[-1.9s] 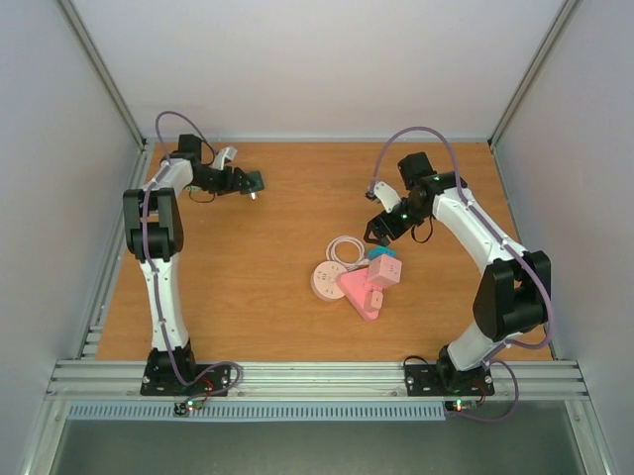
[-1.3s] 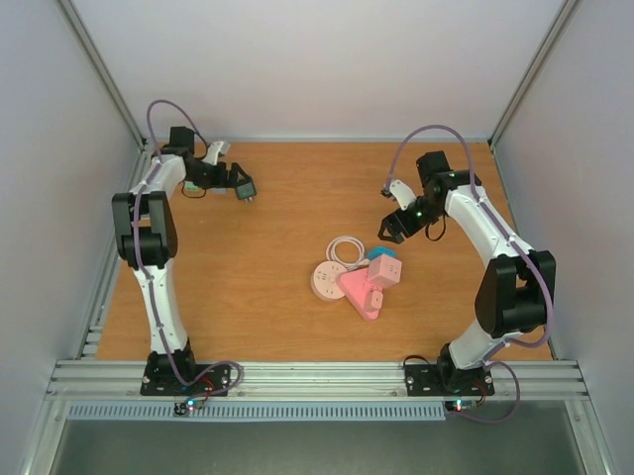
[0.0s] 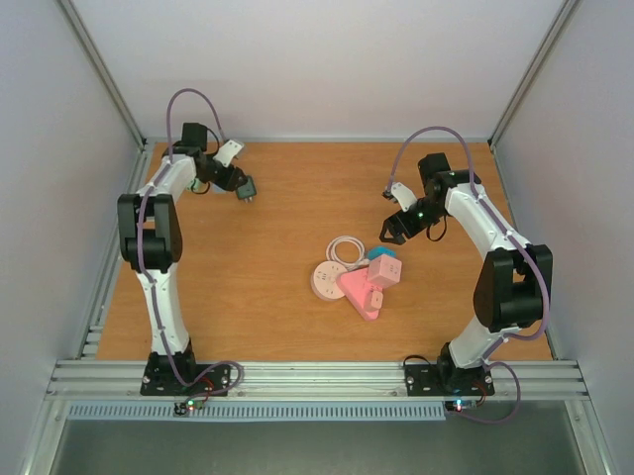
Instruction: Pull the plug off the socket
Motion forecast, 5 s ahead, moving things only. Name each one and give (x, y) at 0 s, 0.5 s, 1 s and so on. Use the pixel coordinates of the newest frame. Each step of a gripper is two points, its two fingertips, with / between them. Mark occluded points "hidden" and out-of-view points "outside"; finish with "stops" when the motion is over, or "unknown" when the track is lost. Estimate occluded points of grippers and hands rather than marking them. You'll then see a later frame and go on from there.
small pink plug: (374, 300) (374, 300) (374, 300) (374, 300) (373, 301) (368, 299) (359, 289) (353, 279) (345, 272) (332, 264) (325, 258)
bright blue plug adapter: (381, 254) (381, 254) (381, 254) (381, 254) (382, 256) (387, 259) (395, 262) (399, 264) (393, 270) (379, 275) (369, 274)
pink cube socket: (384, 271) (384, 271) (384, 271) (384, 271) (385, 273) (386, 275) (388, 274) (388, 274) (379, 276) (363, 277) (353, 273)
pink triangular power strip: (361, 291) (361, 291) (361, 291) (361, 291) (360, 291) (359, 288) (359, 278) (359, 270) (356, 266) (347, 262) (341, 258)
round pale pink socket: (329, 280) (329, 280) (329, 280) (329, 280) (329, 280) (334, 271) (343, 254) (352, 241) (358, 238) stops
coiled white cable: (346, 251) (346, 251) (346, 251) (346, 251) (347, 251) (356, 249) (374, 245) (389, 243) (392, 247) (390, 255) (388, 260)
robot's left gripper: (236, 175)/(247, 182) (239, 170)/(248, 175) (224, 157)/(249, 174) (270, 233)/(285, 259) (294, 277)/(307, 307) (303, 276)/(322, 304) (307, 262)/(330, 284) (311, 225)/(336, 240) (296, 219)/(317, 239) (293, 234)/(306, 265) (296, 240)/(299, 276)
robot's right gripper: (381, 240)/(393, 224) (381, 240)/(393, 224) (379, 239)/(391, 223) (381, 238)/(392, 224) (389, 250)/(400, 238) (392, 253)/(403, 240) (397, 257)/(408, 245) (403, 258)/(415, 245) (399, 272)/(409, 259) (381, 275)/(390, 261) (377, 255)/(388, 234)

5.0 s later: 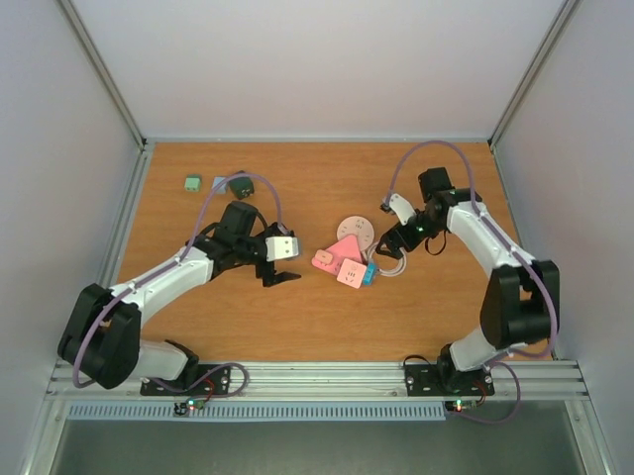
pink cube socket: (352, 273) (352, 273) (352, 273) (351, 272) (349, 272) (347, 276) (345, 279) (345, 279) (343, 279) stops
pink triangular power strip: (341, 257) (341, 257) (341, 257) (341, 256) (338, 257) (332, 264) (327, 270) (325, 270) stops
round pale pink socket: (356, 234) (356, 234) (356, 234) (356, 233) (352, 234) (343, 237) (335, 241) (333, 241) (331, 242) (328, 243) (326, 243)
coiled white cable: (387, 260) (387, 260) (387, 260) hidden hidden hidden (366, 257) (366, 257) stops
robot's left gripper: (296, 240)/(299, 276) (295, 243)/(297, 280) (293, 244)/(297, 281) (295, 245)/(297, 281) (297, 251)/(296, 284) (305, 262)/(303, 289) (312, 265)/(310, 283) (314, 267)/(313, 278) (313, 270)/(311, 281) stops
robot's right gripper: (376, 253)/(388, 231) (353, 277)/(361, 244) (347, 294)/(352, 260) (349, 290)/(354, 260) (348, 285)/(349, 264) (344, 295)/(341, 273) stops

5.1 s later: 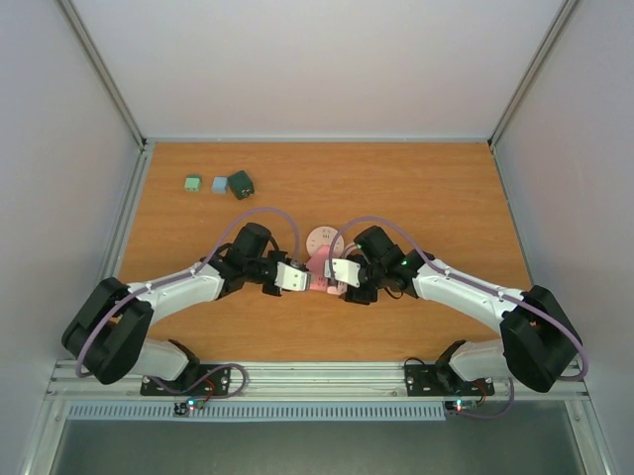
small pink plug: hidden (312, 276) (281, 222) (244, 215) (208, 209) (188, 206) (187, 207) (187, 207) hidden hidden (185, 207)
robot's left gripper: (308, 272)/(307, 283) (311, 270)/(310, 281) (277, 215)/(281, 222) (211, 203)/(218, 203) (182, 206)/(188, 203) (179, 208)/(192, 201) (160, 206)/(187, 201) (166, 184)/(196, 196) (223, 198)/(241, 230) (238, 211)/(252, 243) (238, 210)/(253, 241)
robot's right gripper: (341, 297)/(337, 274) (339, 295)/(336, 272) (339, 295)/(336, 272) (337, 297)/(334, 263) (328, 286)/(327, 250) (332, 266)/(338, 233) (349, 270)/(361, 245) (359, 296)/(364, 267) (362, 296)/(354, 261) (361, 293)/(345, 264) (362, 289)/(350, 270)

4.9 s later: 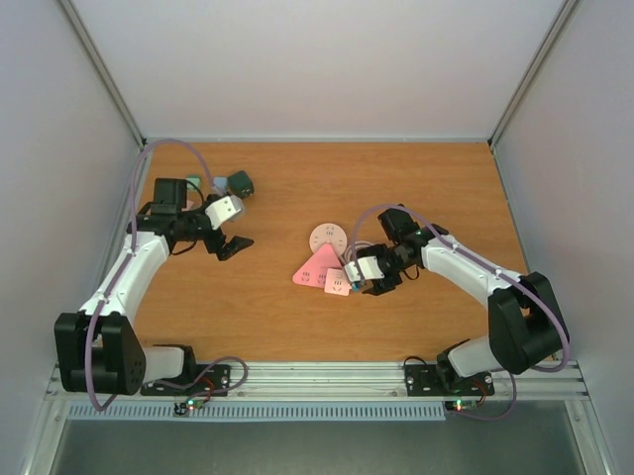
bright blue plug adapter: (355, 279) (354, 280) (353, 283) hidden hidden hidden hidden hidden hidden (354, 255) (347, 260)
robot's left gripper: (237, 211)/(253, 242) (238, 209)/(253, 240) (268, 234)/(274, 270) (311, 255)/(305, 292) (328, 257)/(323, 292) (332, 260)/(326, 294) (336, 262)/(332, 287) (336, 261)/(333, 285) (336, 254)/(332, 289) (319, 222)/(324, 263) (311, 211)/(321, 251)
robot's right gripper: (362, 291)/(348, 270) (365, 293)/(356, 278) (359, 300)/(353, 286) (355, 298)/(352, 290) (352, 290)/(351, 283) (356, 296)/(353, 280) (360, 292)/(358, 285) (371, 290)/(370, 285) (375, 285)/(374, 280) (368, 269)/(367, 264) (348, 269)/(347, 263)

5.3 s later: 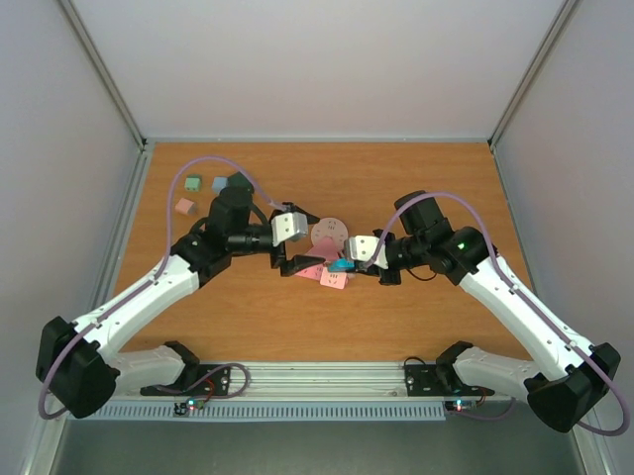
bright blue plug adapter: (341, 265) (341, 264) (336, 257) (332, 255) (331, 258) (334, 253) (334, 251) hidden hidden hidden hidden
robot's left gripper: (319, 221)/(324, 260) (329, 238)/(329, 271) (329, 238)/(331, 262) (322, 254)/(321, 280) (323, 254)/(323, 274) (329, 249)/(330, 257) (329, 250)/(330, 258) (300, 235)/(302, 241) (252, 198)/(256, 203) (230, 202)/(233, 207) (228, 208)/(230, 213)
robot's right gripper: (345, 272)/(343, 266) (344, 272)/(343, 266) (337, 263)/(336, 257) (334, 265)/(333, 259) (333, 269)/(332, 262) (333, 265)/(332, 259) (333, 266)/(332, 258) (329, 270)/(328, 233) (325, 236)/(339, 196) (325, 229)/(343, 192) (336, 235)/(354, 202)

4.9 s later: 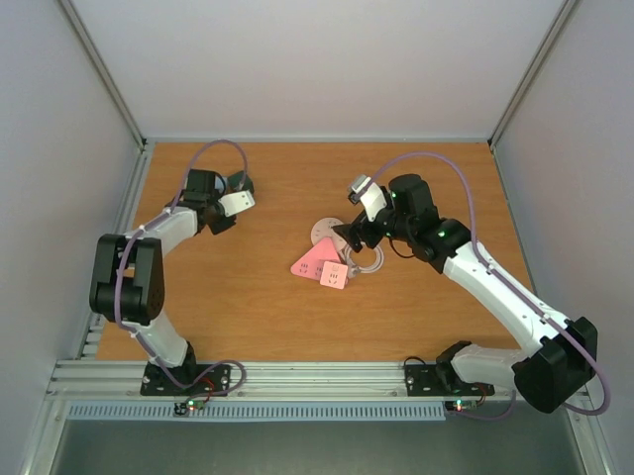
robot's left gripper: (228, 208)/(231, 213) (223, 204)/(226, 209) (222, 205)/(231, 223) (226, 193)/(244, 223) (226, 166)/(255, 188) (246, 185)/(270, 201) (287, 229)/(303, 242) (301, 249)/(314, 258) (310, 254)/(322, 265) (313, 254)/(324, 264) (317, 256)/(327, 264)
robot's right gripper: (334, 234)/(352, 200) (345, 246)/(359, 215) (346, 258)/(358, 227) (347, 277)/(355, 244) (339, 293)/(341, 257) (331, 295)/(329, 260) (328, 291)/(326, 265) (328, 289)/(326, 265) (328, 289)/(326, 265) (330, 288)/(328, 264) (333, 289)/(332, 265)

